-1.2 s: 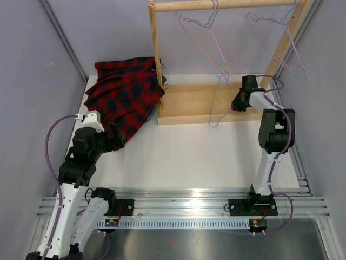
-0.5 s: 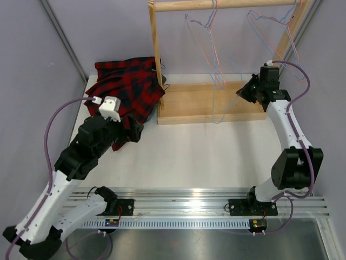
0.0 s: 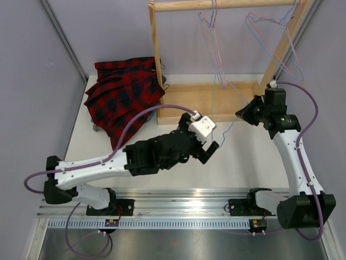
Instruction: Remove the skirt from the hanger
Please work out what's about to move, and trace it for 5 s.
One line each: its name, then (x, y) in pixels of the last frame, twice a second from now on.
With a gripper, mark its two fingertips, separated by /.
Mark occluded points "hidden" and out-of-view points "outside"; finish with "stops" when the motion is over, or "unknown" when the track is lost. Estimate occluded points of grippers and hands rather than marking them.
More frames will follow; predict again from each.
light blue wire hanger: (227, 108) (227, 114) (225, 120) (221, 126) (204, 165) (197, 174) (188, 165) (197, 154) (217, 116) (265, 65) (257, 48)
robot's left gripper: (197, 126)/(215, 143) (218, 131)/(234, 149) (232, 143)/(233, 143) (222, 154)/(222, 154) (181, 194)/(181, 194) (173, 198)/(173, 198) (145, 191)/(145, 191) (159, 186)/(159, 188) (126, 133)/(146, 141) (103, 145)/(125, 147) (103, 145)/(126, 147)
robot's right gripper: (237, 114)/(237, 114) (239, 123)/(239, 123) (241, 122)/(241, 123) (233, 118)/(247, 123) (250, 133)/(268, 120) (231, 143)/(236, 122) (237, 172)/(228, 149) (229, 157)/(229, 157) (248, 102)/(248, 102) (280, 73)/(280, 73) (244, 47)/(244, 47)

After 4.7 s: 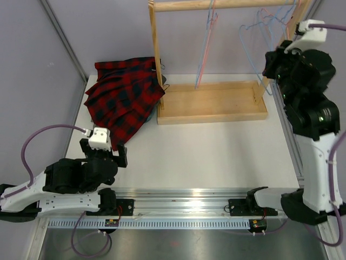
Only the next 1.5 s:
light blue wire hanger: (261, 49) (255, 47) (248, 45) (241, 43)
robot's right gripper: (269, 53)/(269, 53) (242, 50)/(242, 50) (243, 56)/(267, 61) (270, 108)/(293, 110)

